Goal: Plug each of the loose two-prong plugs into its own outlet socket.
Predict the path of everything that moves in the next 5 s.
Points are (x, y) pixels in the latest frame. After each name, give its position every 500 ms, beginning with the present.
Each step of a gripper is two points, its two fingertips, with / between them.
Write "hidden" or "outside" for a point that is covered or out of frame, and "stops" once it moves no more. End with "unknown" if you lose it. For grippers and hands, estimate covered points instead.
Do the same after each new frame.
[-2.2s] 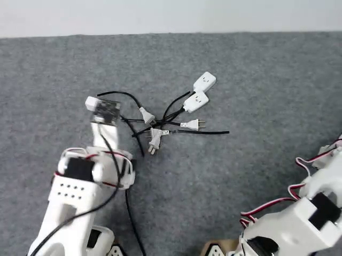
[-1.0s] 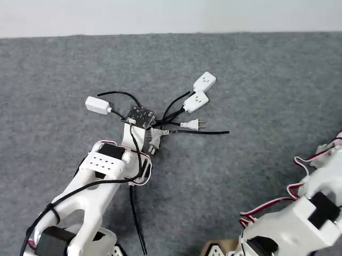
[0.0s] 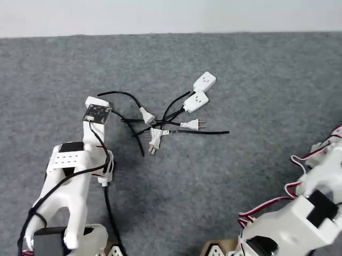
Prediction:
white outlet socket with black cord: (104, 171) (96, 171) (89, 180) (87, 188) (87, 187) (91, 190) (95, 194) (98, 198) (100, 202) (101, 202) (109, 193)
left gripper: (97, 169)/(112, 170) (85, 165)/(103, 166) (70, 165)/(90, 166) (63, 167)/(84, 169) (71, 176)/(94, 176) (80, 182)/(105, 180) (84, 185)/(108, 185) (88, 189)/(110, 195) (91, 193)/(111, 203) (94, 198)/(111, 207) (101, 189)/(117, 196)
right gripper: (313, 162)/(327, 170) (313, 162)/(327, 170) (313, 162)/(327, 170) (313, 162)/(327, 170) (311, 161)/(324, 169) (306, 161)/(320, 167) (303, 160)/(317, 166) stops

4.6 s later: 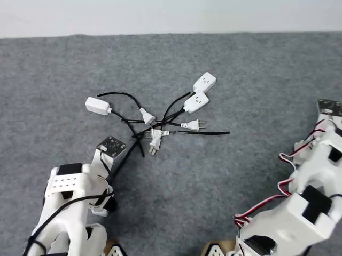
white outlet socket with black cord: (102, 202) (110, 191) (119, 179) (121, 176) stops
white two-prong plug with black cord: (156, 141) (159, 142) (162, 143) (162, 143) (162, 143) (162, 143) (162, 143) (162, 143) hidden (176, 147) (176, 147)
left gripper: (95, 199)/(111, 208) (103, 187)/(119, 193) (112, 175)/(127, 177) (100, 170)/(117, 170) (82, 167)/(102, 165) (65, 164)/(87, 159) stops
right gripper: (300, 159)/(314, 164) (302, 160)/(317, 165) (305, 160)/(320, 165) (268, 154)/(283, 157) (220, 147)/(236, 147) (173, 139)/(189, 138) (172, 143)/(189, 141) (181, 146)/(198, 144) (161, 149)/(179, 145) (173, 146)/(190, 144) (171, 140)/(188, 138)

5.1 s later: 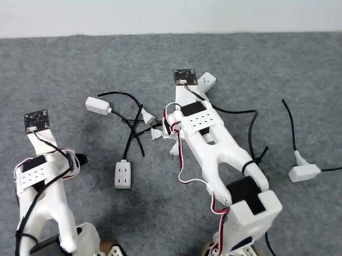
white two-prong plug with black cord: (176, 147) (176, 147) (170, 142) (152, 142) (132, 159) (129, 165) (130, 167) (128, 167) stops
left gripper: (65, 164)/(87, 159) (65, 164)/(87, 159) (68, 165)/(89, 161) (72, 167)/(93, 170) (73, 168)/(92, 178) (73, 169)/(90, 182) (74, 172)/(89, 188) (74, 180)/(90, 194) (66, 182)/(83, 190) (63, 181)/(81, 186) (62, 180)/(81, 186)
right gripper: (169, 138)/(186, 137) (169, 142)/(181, 141) (164, 140)/(174, 137) (147, 144)/(157, 139) (128, 162)/(136, 155) (126, 169)/(134, 161) (126, 171)/(134, 164) (124, 171)/(132, 164) stops

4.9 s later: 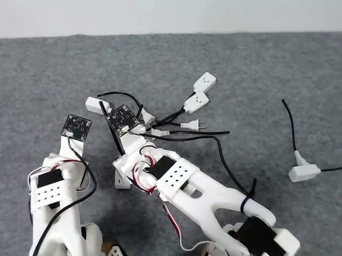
white outlet socket with black cord: (123, 174) (123, 174) (123, 174) (123, 175) (124, 176) (124, 178) (121, 179) hidden hidden (229, 129) hidden
white two-prong plug with black cord: (127, 167) (127, 167) (126, 167) (126, 168) (126, 171) hidden (120, 174) (117, 174) (133, 166) (238, 128) (309, 159)
white outlet socket with black cord: (98, 106) (98, 106) (98, 106) (98, 106) (98, 106) (98, 106) (98, 106) (98, 106) (99, 104) (102, 99) (102, 99)
left gripper: (63, 180)/(81, 186) (61, 181)/(80, 185) (57, 181)/(76, 184) (55, 181)/(74, 183) (55, 181)/(74, 182) (51, 181)/(71, 181) (35, 180)/(54, 173) (22, 170)/(38, 158) (23, 166)/(39, 154) (26, 164)/(42, 153) (48, 153)/(69, 146)
right gripper: (123, 171)/(131, 164) (123, 171)/(131, 164) (122, 171)/(130, 164) (122, 172)/(130, 165) (122, 175)/(130, 167) (121, 177)/(129, 170) (116, 179)/(125, 174) (113, 180)/(122, 175) (129, 171)/(139, 167) (232, 133)/(243, 135) (299, 165)/(308, 171)

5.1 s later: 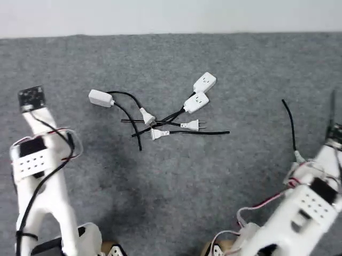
white outlet socket with black cord: (102, 99) (102, 99) hidden (102, 99) (102, 99) (103, 98) (113, 113) (128, 139) (130, 152) stops
left gripper: (52, 151)/(74, 144) (81, 133)/(105, 127) (89, 107)/(115, 97) (94, 105)/(114, 90) (98, 106)/(112, 92) (98, 106)/(114, 96) (107, 119)/(124, 113) (122, 141)/(141, 139) (124, 153)/(145, 154) (123, 154)/(143, 156) (122, 153)/(139, 155)
right gripper: (312, 172)/(321, 178) (329, 195)/(337, 203) (330, 194)/(337, 202) (318, 183)/(329, 195) stops

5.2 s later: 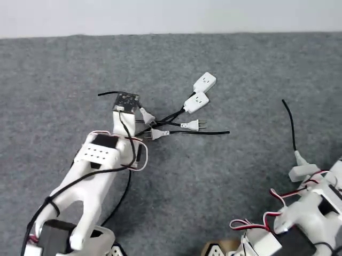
white outlet socket with black cord: (130, 155) (130, 155) (130, 156) (123, 154) (116, 153) (110, 152) (111, 150) (113, 149) (116, 149) (122, 159) (129, 169)
left gripper: (122, 153)/(138, 155) (125, 154)/(141, 158) (127, 156)/(143, 161) (121, 154)/(137, 158) (115, 151)/(131, 155) (109, 149)/(126, 152) (108, 147)/(125, 150) (108, 145)/(124, 147) (109, 146)/(126, 147) (115, 155)/(136, 156) (122, 165)/(145, 166)
right gripper: (316, 182)/(328, 195) (316, 182)/(328, 195) (316, 182)/(328, 195) (315, 181)/(327, 194) (313, 181)/(325, 193) (312, 180)/(324, 193) (312, 180)/(324, 193) (312, 180)/(324, 193) (311, 180)/(323, 192) (306, 178)/(319, 190) (301, 177)/(314, 187)

